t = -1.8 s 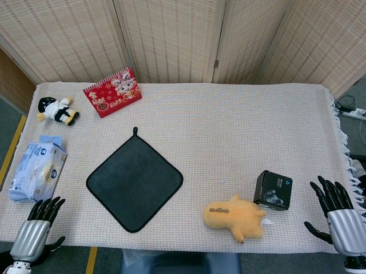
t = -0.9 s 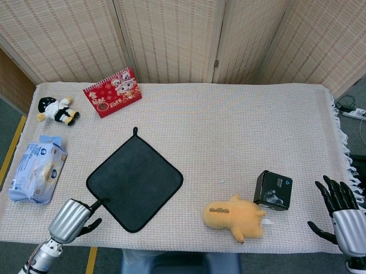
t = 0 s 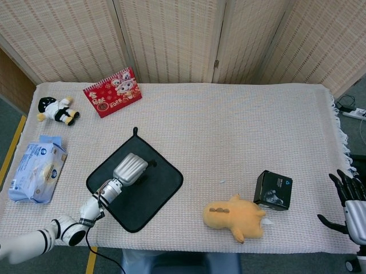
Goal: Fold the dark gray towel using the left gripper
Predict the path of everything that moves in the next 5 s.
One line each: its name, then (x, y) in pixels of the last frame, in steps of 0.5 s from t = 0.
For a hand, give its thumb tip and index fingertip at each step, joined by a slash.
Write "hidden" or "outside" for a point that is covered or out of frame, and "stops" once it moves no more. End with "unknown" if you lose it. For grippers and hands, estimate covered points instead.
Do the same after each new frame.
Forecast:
dark gray and yellow towel: (134, 182) (134, 182) (134, 182) (134, 182) (134, 182) (134, 183) (132, 186) (129, 191) (126, 193) stops
left robot hand: (146, 178)/(155, 166) (152, 168)/(160, 158) (157, 162)/(163, 155) (160, 161)/(163, 157) (161, 160)/(163, 158) (159, 161)/(161, 159) (152, 169)/(155, 167) (142, 181)/(145, 179) (130, 190)/(133, 186) (123, 200)/(126, 195) (115, 211)/(121, 201)
right robot hand: (318, 215)/(329, 174) (326, 216)/(340, 176) (331, 217)/(347, 176) (331, 217)/(347, 176) (331, 217)/(348, 177) (330, 218)/(345, 177) (327, 221)/(341, 180) (323, 224)/(336, 182) (320, 227)/(332, 185) (317, 228)/(327, 186) (314, 229)/(323, 188)

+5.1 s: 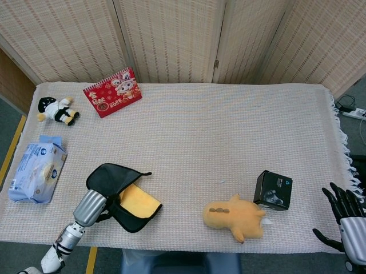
left robot hand: (113, 214)/(120, 202) (113, 216)/(118, 205) (112, 215)/(118, 201) (107, 210)/(113, 193) (111, 209)/(117, 191) (142, 198)/(146, 187) (148, 192)/(151, 183) (141, 188)/(145, 180) (134, 185)/(137, 179) (129, 185)/(131, 178) (115, 182)/(117, 177)
right robot hand: (313, 229)/(322, 188) (309, 231)/(317, 190) (308, 231)/(316, 190) (308, 231)/(315, 189) (311, 229)/(319, 188) (320, 227)/(333, 186) (327, 226)/(343, 185) (330, 227)/(347, 185) (330, 228)/(348, 186) (329, 228)/(347, 187) (327, 228)/(344, 187)

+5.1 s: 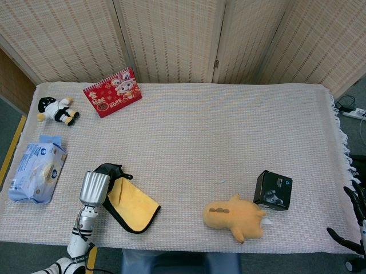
left robot hand: (113, 182)/(115, 176) (104, 188)/(105, 181) (96, 193)/(97, 186) (90, 193)/(90, 184) (86, 189)/(86, 178) (98, 183)/(99, 171) (110, 182)/(112, 170) (103, 184)/(106, 173) (105, 184)/(108, 167) (103, 178)/(105, 157) (102, 174)/(104, 152)
right robot hand: (327, 228)/(344, 187) (323, 229)/(338, 187) (322, 229)/(336, 188) (320, 229)/(333, 187) (319, 229)/(332, 188) (320, 229)/(333, 187) (321, 227)/(335, 186) (322, 227)/(336, 185) (322, 226)/(337, 185) (320, 227)/(335, 186) (319, 229)/(332, 188)

